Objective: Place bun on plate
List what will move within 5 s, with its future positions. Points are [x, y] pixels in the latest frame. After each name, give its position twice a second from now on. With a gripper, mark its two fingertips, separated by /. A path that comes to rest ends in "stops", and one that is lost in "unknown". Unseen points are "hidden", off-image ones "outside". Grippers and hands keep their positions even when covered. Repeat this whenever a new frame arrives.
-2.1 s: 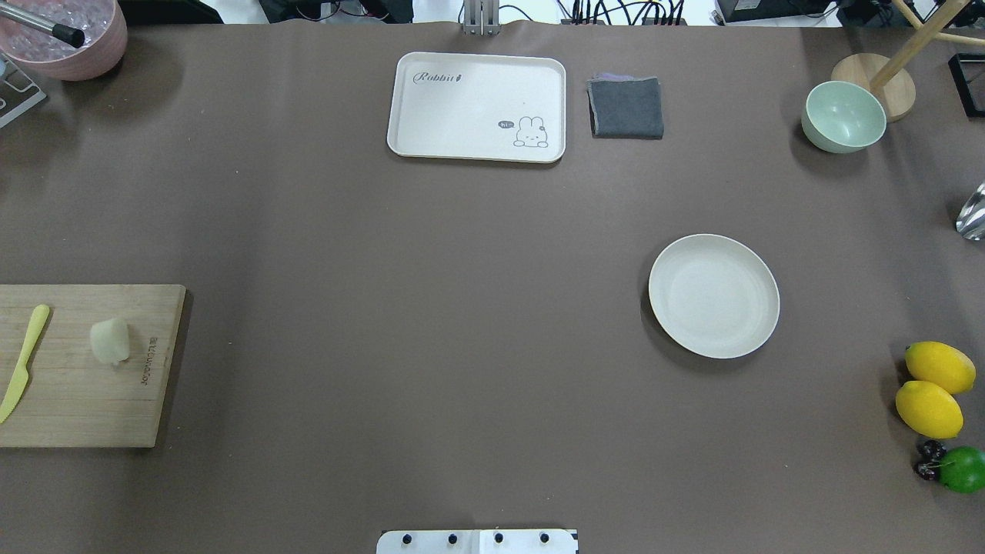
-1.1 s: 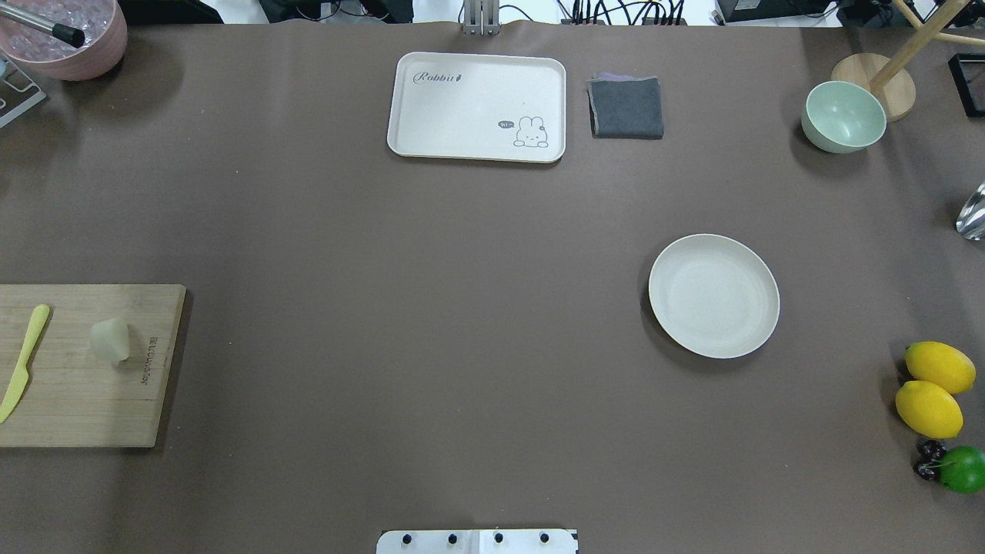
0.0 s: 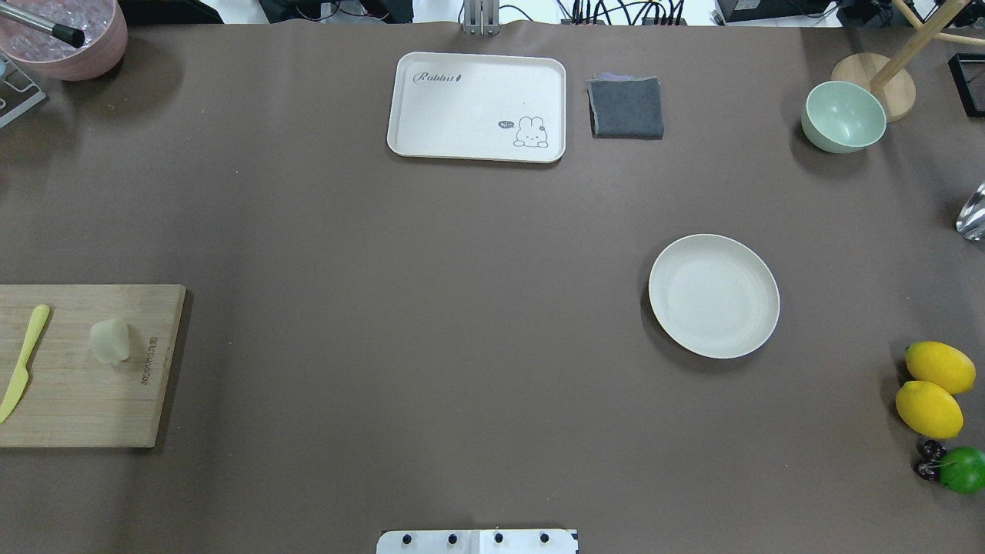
round white plate: [714, 295] [714, 295] [714, 295] [714, 295] [714, 295] [714, 295] [714, 295] [718, 294] [714, 301] [662, 284] [562, 300]
robot's right gripper: outside outside outside outside outside [902, 250]/[944, 239] [763, 277]/[803, 269] [760, 293]/[790, 285] [761, 288]/[767, 286] [730, 266]/[733, 266] [608, 290]/[610, 290]

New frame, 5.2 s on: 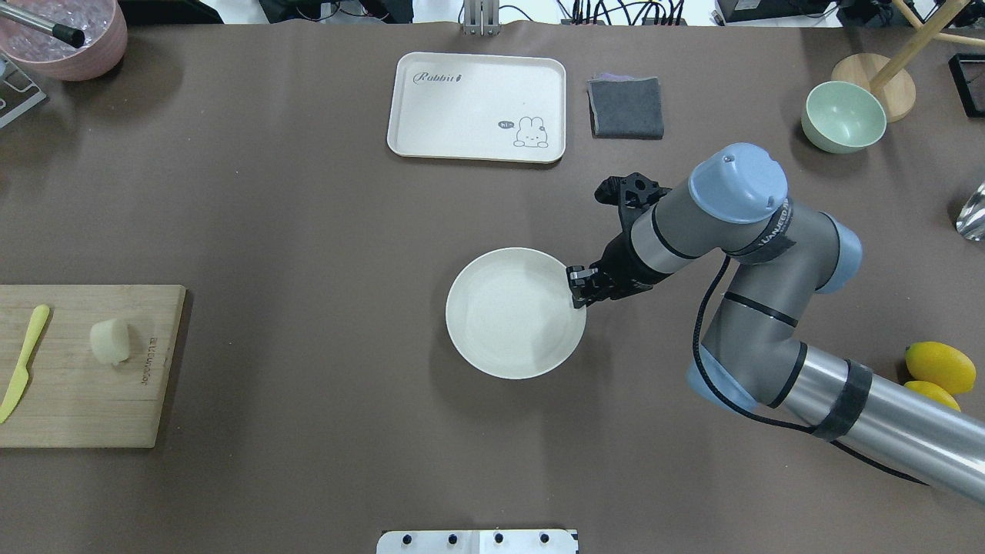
round white plate: [516, 312] [475, 325] [462, 328] [455, 332] stops
pale steamed bun: [109, 340] [109, 340] [109, 340] [109, 340] [109, 340] [110, 341] [114, 341] [140, 330] [222, 304] [349, 303] [450, 327]
robot's left gripper: outside outside/[21, 247] [35, 299]/[93, 282] [72, 325]/[128, 308] [80, 338]/[135, 321] [88, 348]/[135, 334] [106, 352]/[133, 344] [131, 346]/[143, 342] [216, 302]/[231, 297] [362, 304]/[379, 296] [441, 343]/[459, 335]
robot's right gripper: [577, 301]/[580, 301] [532, 316]/[535, 316] [522, 320]/[524, 320] [515, 324]/[517, 324] [499, 323]/[529, 324] [489, 320]/[541, 322] [488, 320]/[540, 322] [486, 311]/[539, 313] [519, 277]/[571, 280] [609, 233]/[658, 235] [685, 220]/[732, 218]

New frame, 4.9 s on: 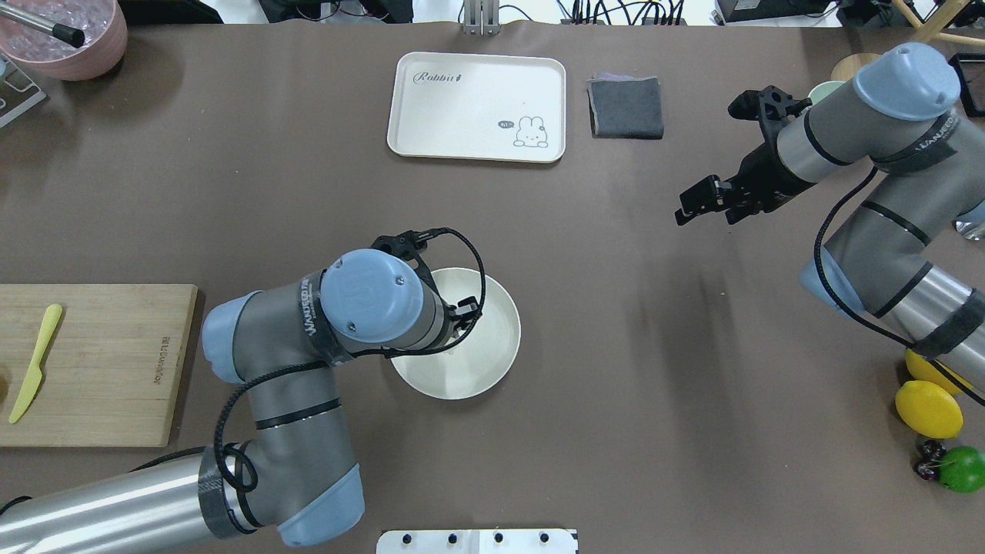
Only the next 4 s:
pale steamed bun: [448, 323] [457, 347] stops
robot's left gripper: [435, 337]/[452, 330] [450, 353]/[471, 344] [444, 352]/[474, 340] [378, 312]/[436, 294] [219, 234]/[284, 233] outside/[40, 219] outside outside outside
robot's right gripper: [677, 220]/[724, 219] [703, 224]/[749, 222] [710, 230]/[757, 227] [729, 228]/[776, 226] [823, 215]/[870, 206] [946, 192]/outside outside outside outside

